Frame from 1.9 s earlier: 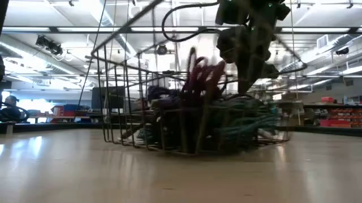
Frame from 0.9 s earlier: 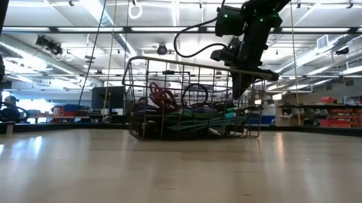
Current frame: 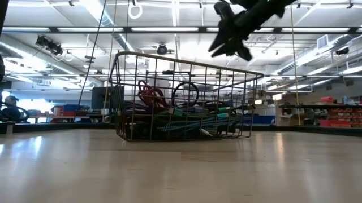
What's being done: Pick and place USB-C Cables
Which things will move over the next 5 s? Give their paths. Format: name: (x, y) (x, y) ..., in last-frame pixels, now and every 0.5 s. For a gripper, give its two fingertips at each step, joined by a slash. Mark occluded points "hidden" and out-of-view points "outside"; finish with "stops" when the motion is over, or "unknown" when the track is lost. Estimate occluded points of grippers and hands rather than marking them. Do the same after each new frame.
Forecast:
robot's left gripper: outside outside outside outside outside outside outside (98, 1)/(98, 1) (91, 22)/(91, 22) (94, 36)/(94, 36) (94, 44)/(94, 44)
robot's right gripper: (210, 54)/(213, 58) (193, 82)/(193, 82) (190, 98)/(190, 98) (216, 101)/(216, 101) (222, 100)/(222, 100) (235, 44)/(235, 44) outside outside outside outside (287, 5)/(287, 5)

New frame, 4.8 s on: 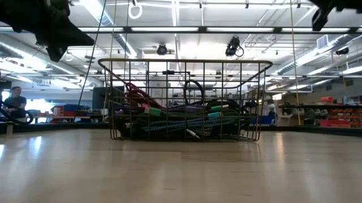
robot's left gripper: (95, 44)/(95, 44) (95, 41)/(95, 41) (95, 41)/(95, 41) (95, 41)/(95, 41) (95, 39)/(95, 38) (78, 35)/(77, 34) (68, 25)/(67, 24) (82, 40)/(81, 39) (90, 48)/(90, 46) stops
robot's right gripper: outside (281, 19)/(281, 19) (276, 33)/(276, 33) (272, 43)/(272, 44) (272, 43)/(271, 44) (272, 43)/(271, 44) (275, 37)/(274, 39) (275, 39)/(274, 40) (273, 50)/(272, 51) (275, 66)/(275, 66) (277, 68)/(276, 69)

